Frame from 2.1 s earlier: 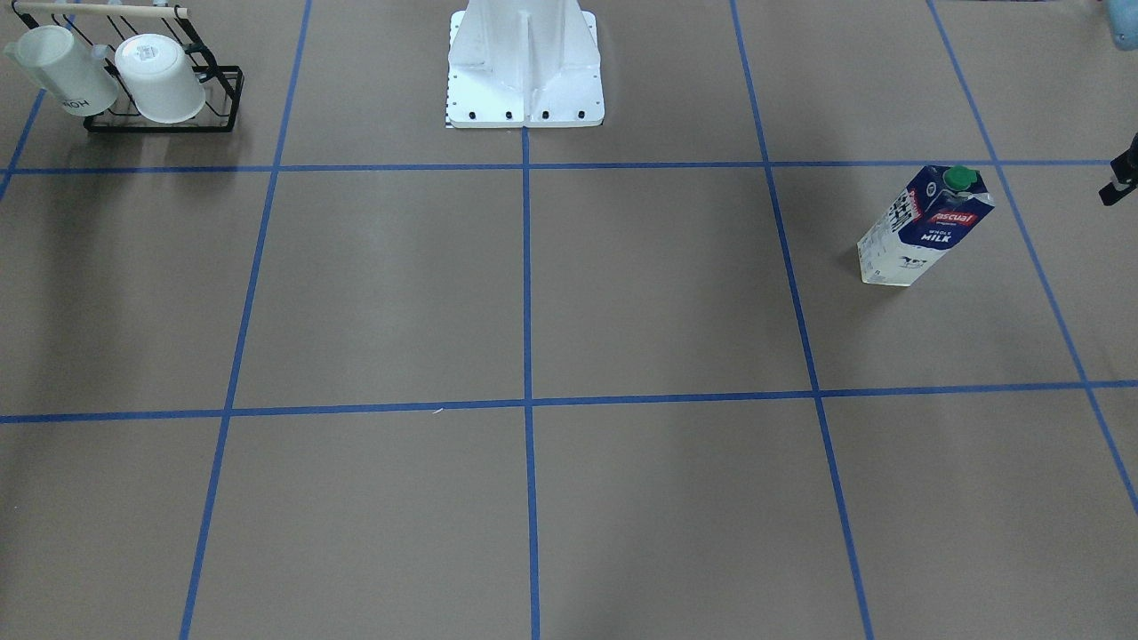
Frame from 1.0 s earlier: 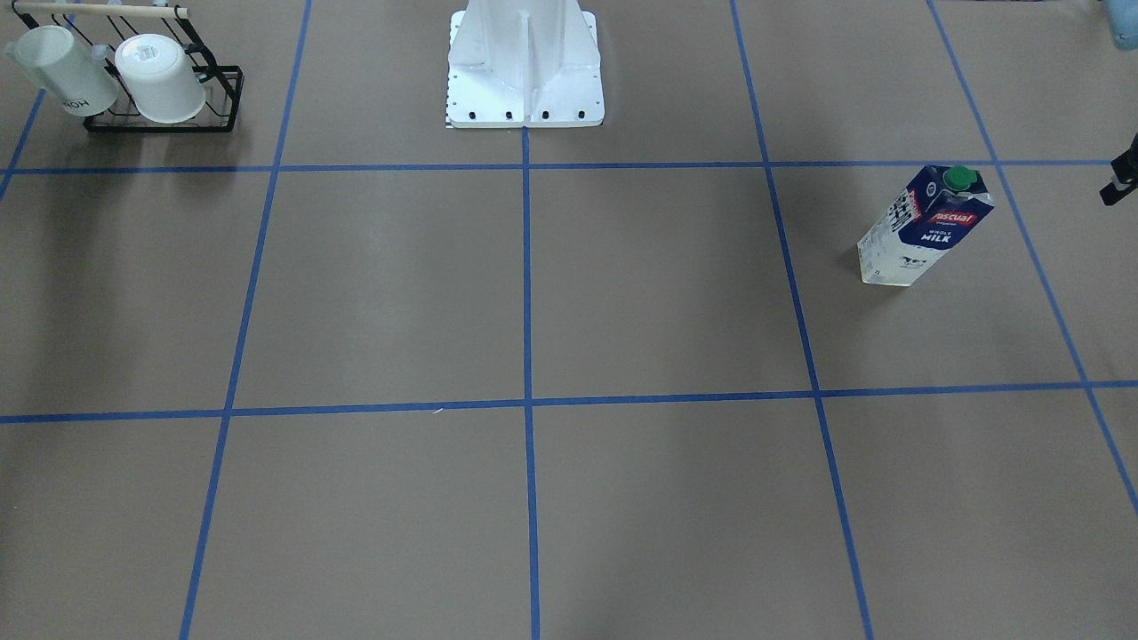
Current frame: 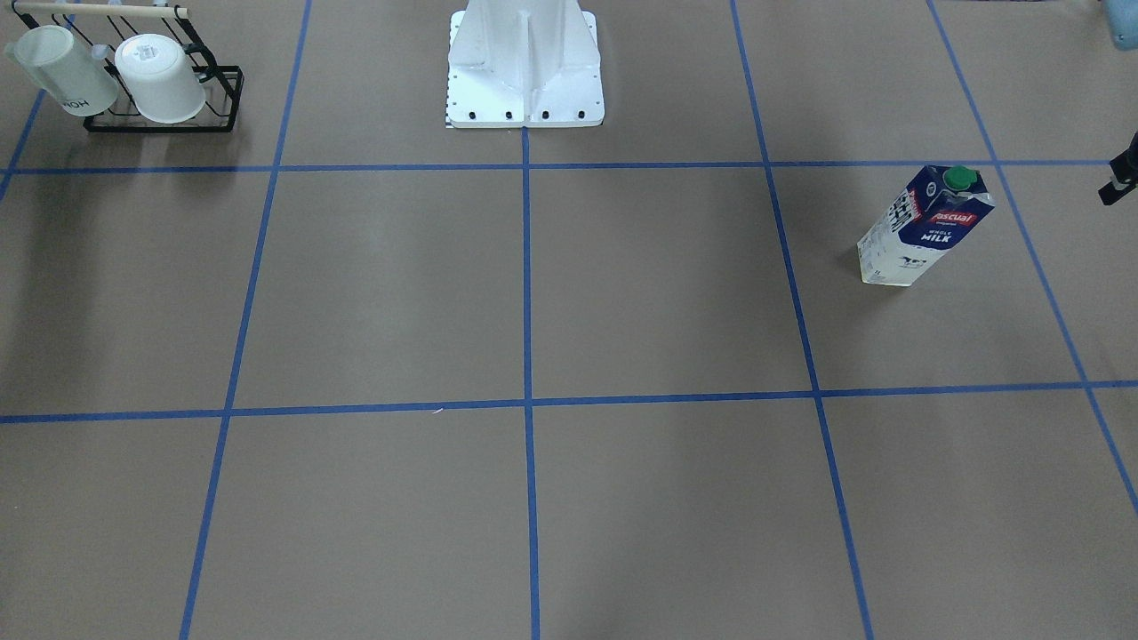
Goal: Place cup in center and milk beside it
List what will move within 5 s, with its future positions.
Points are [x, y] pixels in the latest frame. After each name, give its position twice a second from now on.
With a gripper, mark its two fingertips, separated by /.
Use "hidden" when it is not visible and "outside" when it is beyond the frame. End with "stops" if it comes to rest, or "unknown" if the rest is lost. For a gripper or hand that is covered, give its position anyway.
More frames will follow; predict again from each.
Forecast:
white mug: hidden hidden hidden hidden hidden hidden hidden hidden hidden [270, 390] [359, 391]
robot's right gripper: outside outside outside outside outside outside outside outside outside [268, 399]/[264, 401] [452, 385]/[448, 387]

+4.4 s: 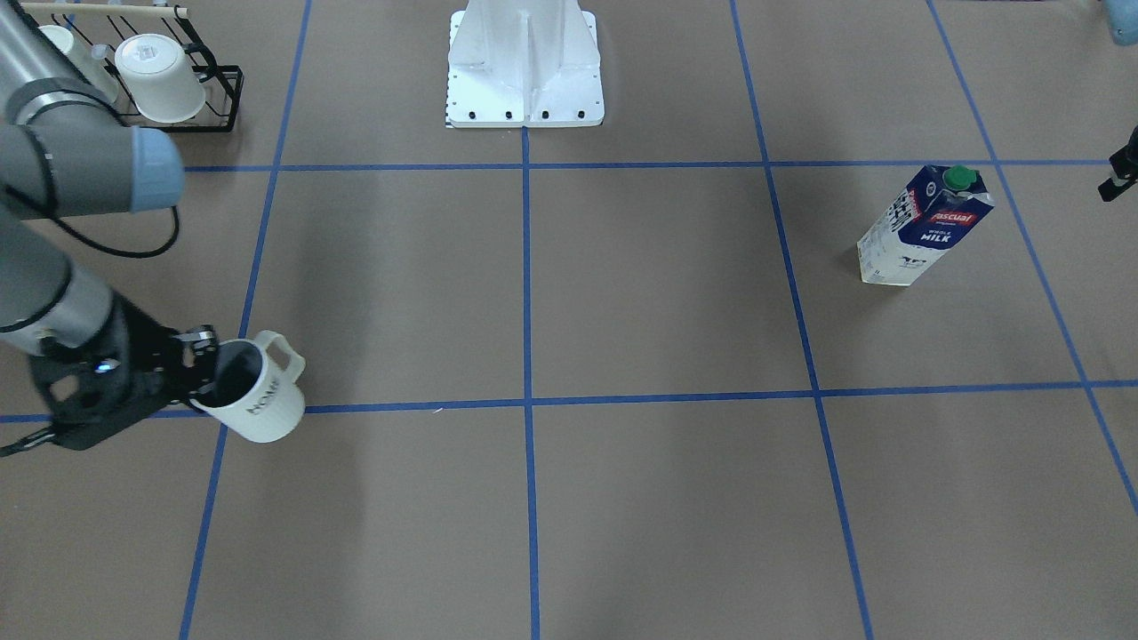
white mug: [253, 389] [341, 390] [430, 392] [519, 393] stops
robot's left gripper: outside/[1106, 196] outside/[1106, 195] outside/[1108, 194] outside/[1108, 196] outside/[1108, 196] outside/[1107, 196] [1127, 194]/[1059, 195] [1069, 196]/[1002, 195] [1060, 196]/[994, 196] [1044, 188]/[977, 187] [1023, 179]/[958, 178]
robot's right gripper: [200, 403]/[196, 405] [434, 385]/[430, 387] [484, 389]/[480, 390] [501, 400]/[498, 402] [499, 399]/[494, 401] [519, 396]/[481, 411] [428, 404]/[354, 429] [153, 334]/[73, 351] outside outside outside

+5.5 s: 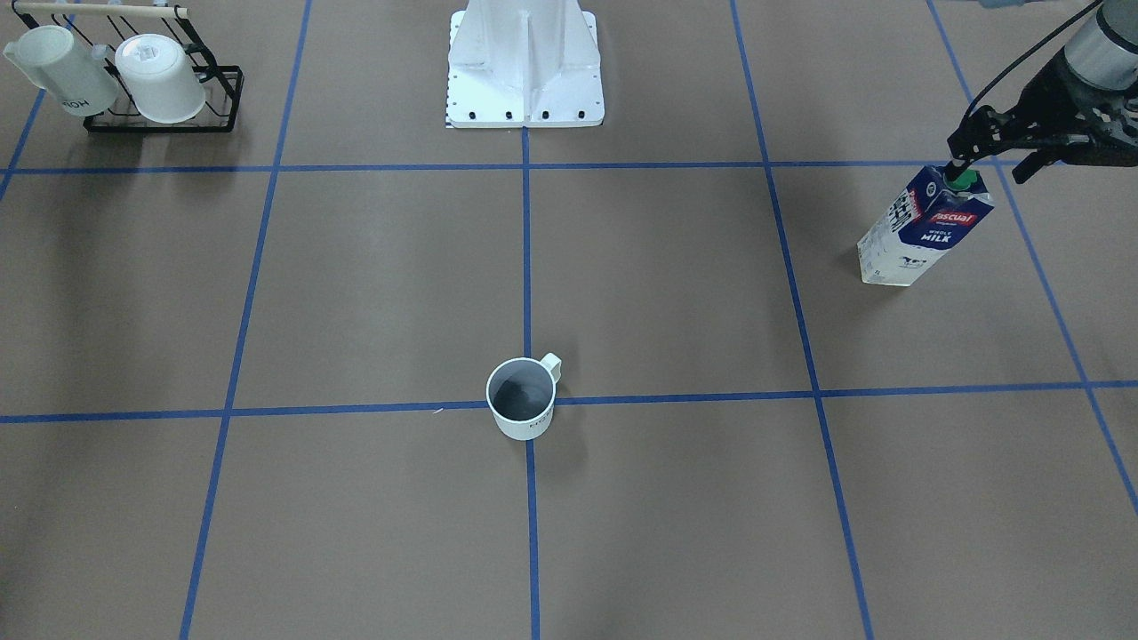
blue and white milk carton: [923, 226] [923, 226] [923, 226] [923, 226] [922, 226] [920, 227] [895, 248] [821, 300] [711, 375] [619, 432] [596, 424]
robot's left gripper: [1014, 180]/[950, 177] [999, 189]/[936, 188] [995, 203]/[932, 202] [990, 210]/[928, 209] [981, 214]/[923, 212] [967, 217]/[925, 215] [950, 224]/[911, 223] [875, 288]/[829, 294] [726, 400]/[678, 410] [653, 424]/[605, 431] [623, 410]/[575, 418]

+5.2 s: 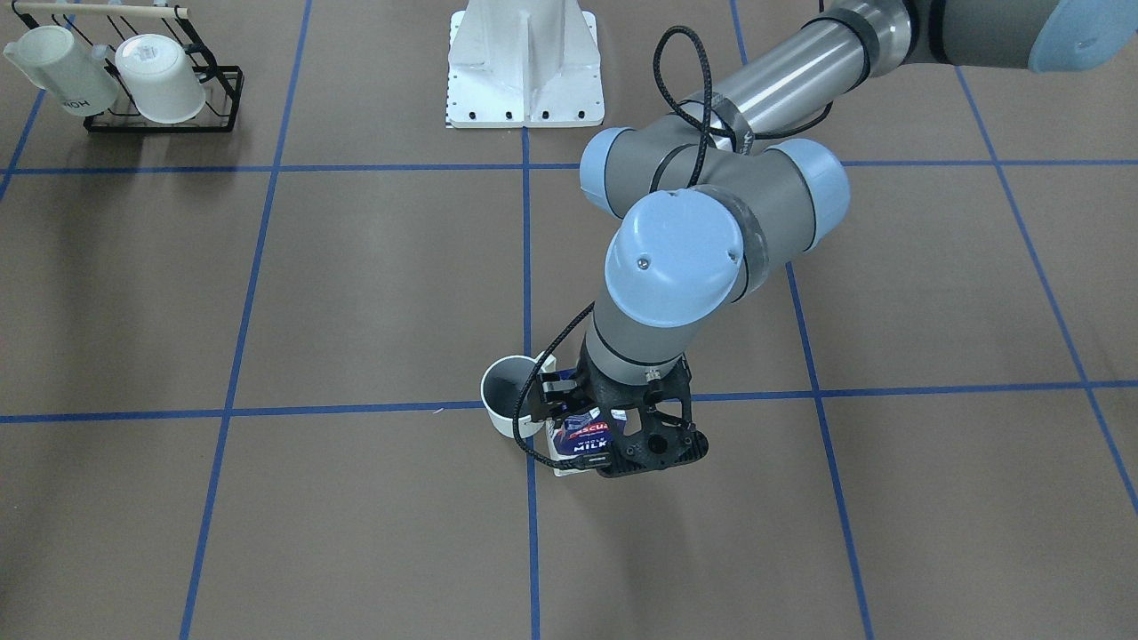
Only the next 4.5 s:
robot's left gripper: [632, 407]/[564, 418] [696, 400]/[617, 412] [872, 310]/[793, 308] [1075, 253]/[991, 246] outside/[1077, 203] outside/[1079, 189] outside/[1071, 191] [1133, 196]/[1064, 190] stops

